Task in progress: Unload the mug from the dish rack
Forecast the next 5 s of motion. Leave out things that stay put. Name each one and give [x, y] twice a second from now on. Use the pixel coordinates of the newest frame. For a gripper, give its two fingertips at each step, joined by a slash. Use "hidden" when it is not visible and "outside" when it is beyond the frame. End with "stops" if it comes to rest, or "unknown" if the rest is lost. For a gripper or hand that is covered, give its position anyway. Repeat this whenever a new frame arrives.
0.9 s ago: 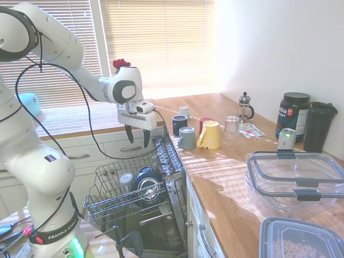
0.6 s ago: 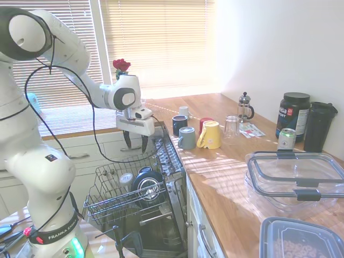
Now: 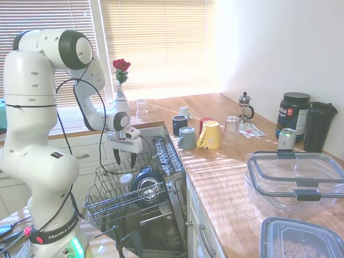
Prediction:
white mug: [127, 182] [127, 182] [127, 182] [127, 182] [127, 182] [128, 182] [129, 181] [130, 179] [131, 169] [133, 159] [136, 151]
gripper: [133, 167]/[120, 164] [129, 176]/[116, 175] [133, 185]/[119, 186] [136, 187]/[123, 189] [136, 189]/[123, 191] [136, 190]/[126, 192] [136, 189]/[129, 190] [131, 187]/[130, 188] [130, 181]/[130, 181] [132, 166]/[131, 166] [134, 158]/[134, 158]

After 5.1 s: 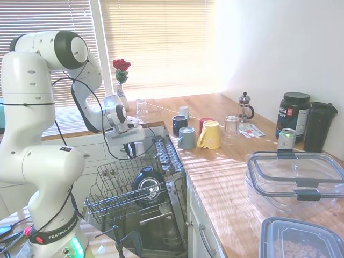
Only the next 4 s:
white mug: [137, 149] [149, 140] [158, 128] [167, 126] [173, 127] [178, 128] [181, 129] stops
dark blue mug: [180, 125] [180, 125] [180, 125] [180, 125] [181, 125] [183, 124] [184, 123] stops
gripper: [135, 156]/[134, 156] [146, 148]/[145, 148] [153, 136]/[153, 136] [161, 133]/[160, 133] [171, 139]/[170, 139] [174, 136]/[173, 136] [174, 135]/[174, 135] [180, 136]/[179, 136] [179, 136]/[179, 136]

